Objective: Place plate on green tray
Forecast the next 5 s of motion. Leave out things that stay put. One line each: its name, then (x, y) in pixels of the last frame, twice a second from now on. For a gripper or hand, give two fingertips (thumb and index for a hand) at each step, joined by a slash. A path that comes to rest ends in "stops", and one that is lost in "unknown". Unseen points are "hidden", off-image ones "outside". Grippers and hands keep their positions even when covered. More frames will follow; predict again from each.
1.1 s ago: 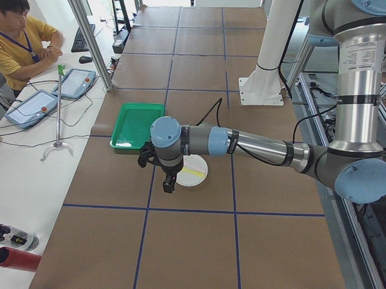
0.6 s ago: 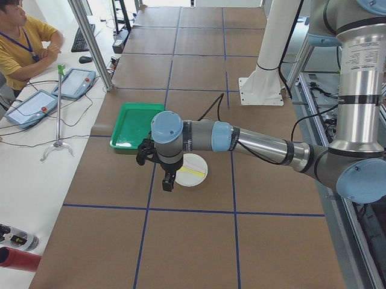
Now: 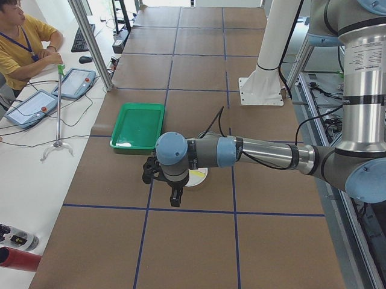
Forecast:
white round plate: (191, 170) (190, 170) (190, 170) (189, 170) (189, 169) (189, 168) (187, 168) (180, 161) (165, 146) (151, 131) (143, 124)
robot gripper: (173, 205)/(178, 207) (178, 202)/(183, 203) (184, 199)/(188, 200) (185, 198)/(189, 199) (183, 198)/(187, 198) (181, 197)/(185, 198) (180, 193)/(184, 194) (174, 183)/(178, 184) (162, 165)/(166, 166) (150, 147)/(154, 148) (142, 139)/(145, 140)

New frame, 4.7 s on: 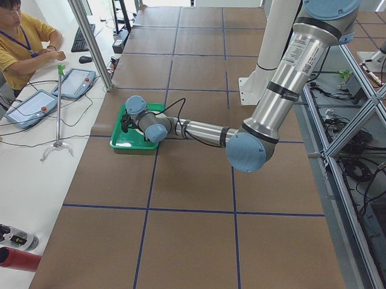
white round plate: (145, 124) (141, 124) (137, 124) stops
robot gripper: (145, 140)/(148, 141) (139, 139)/(143, 140) (134, 138)/(138, 139) (135, 138)/(139, 139) (139, 137)/(143, 138) (141, 147)/(145, 148) (141, 170)/(147, 172) (159, 173)/(164, 174) (177, 175)/(182, 176) (184, 190)/(189, 192) (185, 195)/(190, 196)
hand on the right: (44, 50)/(40, 55) (44, 49)/(42, 54) (44, 48)/(44, 53) (43, 47)/(44, 52) (42, 45)/(43, 51) (43, 42)/(44, 48) (46, 37)/(48, 43) (51, 38)/(55, 42) (57, 38)/(63, 42) (56, 41)/(61, 45) (53, 41)/(57, 45)

